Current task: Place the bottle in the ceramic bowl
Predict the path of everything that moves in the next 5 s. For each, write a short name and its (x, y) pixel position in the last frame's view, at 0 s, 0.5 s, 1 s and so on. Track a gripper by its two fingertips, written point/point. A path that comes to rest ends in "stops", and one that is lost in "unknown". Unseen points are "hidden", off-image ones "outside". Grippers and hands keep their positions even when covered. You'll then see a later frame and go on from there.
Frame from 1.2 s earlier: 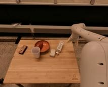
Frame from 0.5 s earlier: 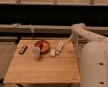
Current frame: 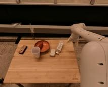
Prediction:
robot's right gripper: (76, 46)/(66, 44) (76, 46)/(66, 44) (76, 46)/(66, 44) (74, 46)/(63, 44) (70, 45)/(59, 44) (66, 46)/(56, 45) (65, 47)/(55, 47) (64, 47)/(54, 47) (64, 47)/(55, 47) (61, 48)/(58, 48) (58, 47)/(58, 47)

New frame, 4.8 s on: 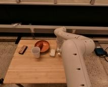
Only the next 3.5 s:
small white-capped bottle: (60, 47) (57, 48) (52, 47) (49, 46) (46, 45) (43, 45) (43, 45) (43, 46)
robot's right gripper: (59, 48)/(59, 48) (56, 48)/(56, 48) (50, 47)/(50, 48) (46, 46)/(45, 47) (43, 45)/(40, 47) (46, 43)/(37, 45) (47, 42)/(37, 45) (47, 42)/(38, 44)

